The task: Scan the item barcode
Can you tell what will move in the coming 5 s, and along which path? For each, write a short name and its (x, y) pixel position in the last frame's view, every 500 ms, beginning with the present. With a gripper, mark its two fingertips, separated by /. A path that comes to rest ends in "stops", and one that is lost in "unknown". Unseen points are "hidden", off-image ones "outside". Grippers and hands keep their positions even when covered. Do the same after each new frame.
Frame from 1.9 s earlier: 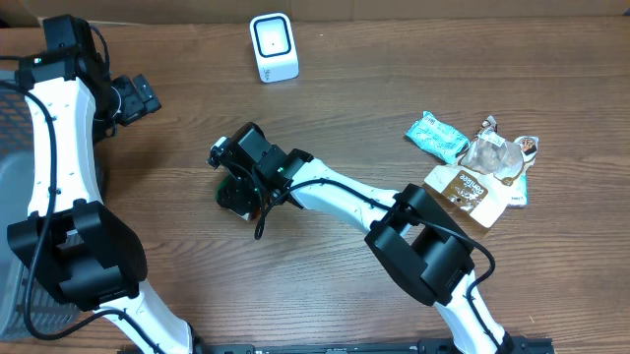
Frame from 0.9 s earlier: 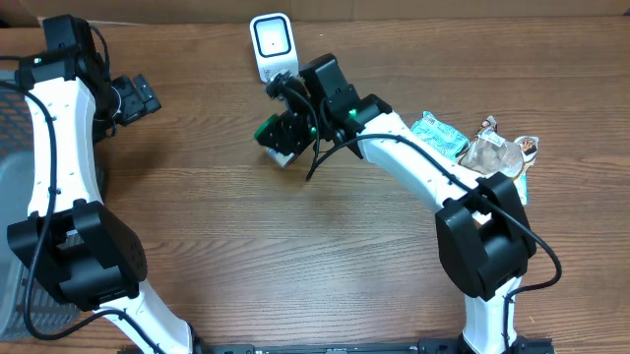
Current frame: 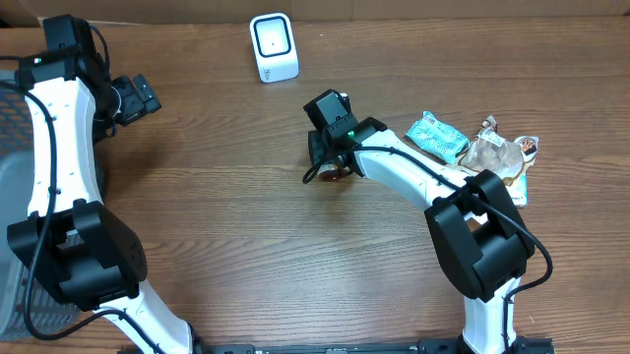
jar with green lid: (329, 161) (330, 178) (327, 179) (327, 179) (330, 176) (330, 168) (286, 143) (262, 149) (248, 156) (255, 161) (242, 139)
robot's right gripper: (318, 148)/(343, 145) (314, 164)/(349, 155) (303, 171)/(340, 150) (303, 177)/(337, 155) (313, 170)/(329, 156) (310, 159)/(326, 145) (263, 133)/(275, 118) (241, 137)/(248, 118) (232, 155)/(238, 136) (237, 160)/(243, 142) (227, 138)/(232, 117)

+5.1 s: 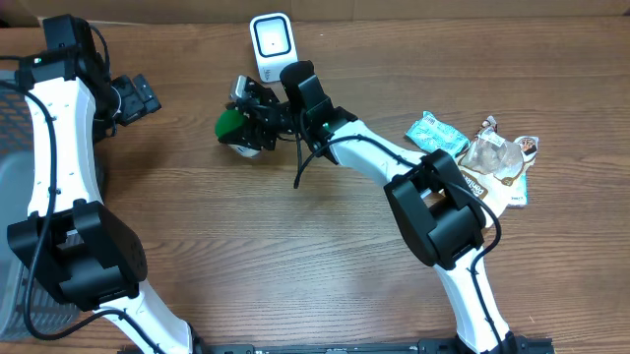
jar with green lid: (238, 134) (226, 140) (232, 145) stops
robot's right gripper: (222, 133)/(227, 111) (213, 144)/(215, 121) (217, 163)/(221, 122) (246, 138)/(256, 109) (288, 132)/(316, 112) (319, 153)/(352, 137) (258, 120)/(295, 95) (228, 139)/(258, 107) (222, 156)/(247, 124) (221, 155)/(244, 125) (225, 153)/(241, 132)

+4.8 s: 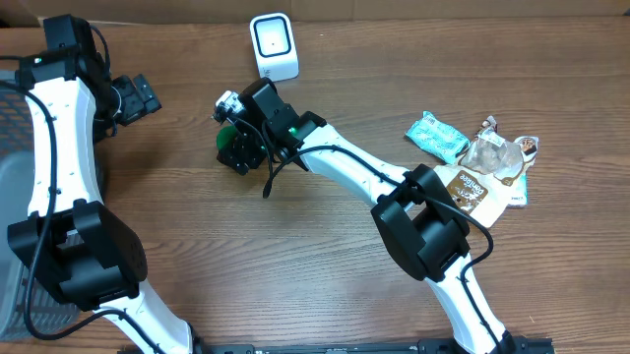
jar with green lid: (235, 148) (234, 147) (284, 155) (322, 155) (341, 143) (345, 145) (349, 142) stops
robot's right gripper: (223, 157)/(245, 130) (226, 152)/(241, 132) (253, 159)/(271, 141) (313, 155)/(336, 144) (332, 132)/(358, 132) (337, 135)/(363, 137) (340, 136)/(367, 139) (331, 129)/(378, 115) (333, 121)/(376, 103) (333, 139)/(372, 122) (334, 142)/(371, 127)

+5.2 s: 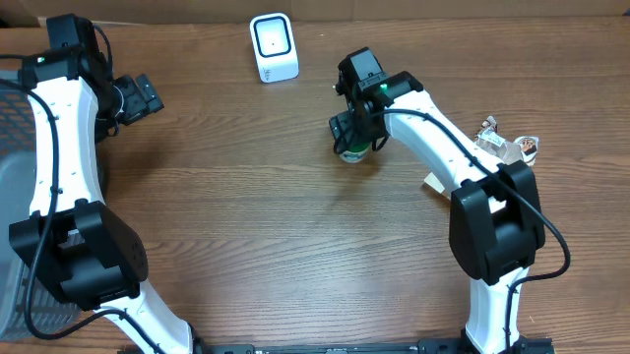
jar with green lid: (353, 142) (356, 149) (342, 147) (333, 115) (332, 97) (301, 73) hidden (286, 14) (283, 15) (301, 45) (325, 83)
robot's right gripper: (342, 140)/(374, 127) (347, 137)/(370, 128) (331, 141)/(354, 134) (336, 99)/(344, 93) (352, 83)/(355, 77) (291, 69)/(314, 51) (284, 16)/outside (279, 35)/(292, 13) (276, 36)/(284, 13) (266, 34)/(277, 11) (283, 47)/(303, 24)

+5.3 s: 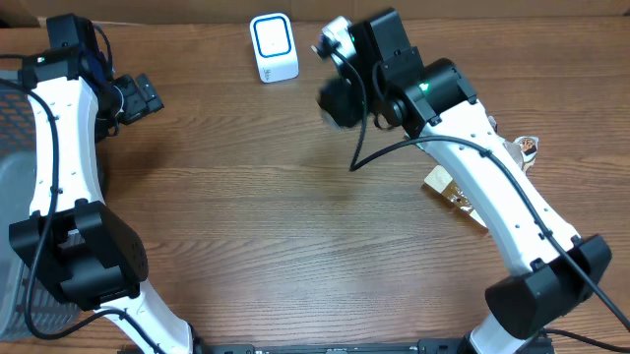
jar with green lid: (340, 105) (384, 170) (421, 164) (422, 171) stops
robot's right gripper: (330, 107)/(354, 89) (374, 162)/(398, 153) (410, 153)/(435, 148) (404, 161)/(448, 153) (424, 123)/(480, 114) (487, 189)/(560, 176) (510, 155)/(590, 151) (456, 169)/(521, 153) (432, 206)/(486, 190) stops

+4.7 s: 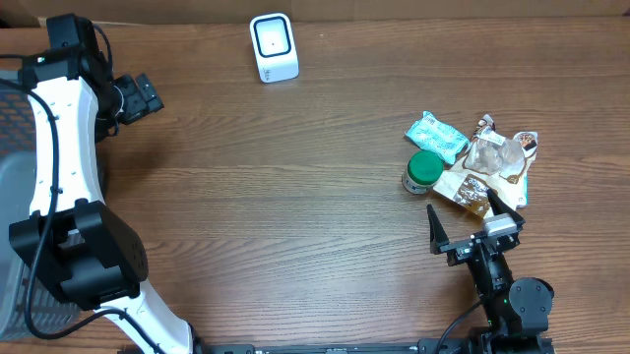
robot's left gripper: (112, 132)/(155, 107) (113, 131)/(157, 107) (130, 142)/(185, 121) (135, 145)/(192, 137) (163, 180)/(223, 188) (180, 202)/(233, 212) stops

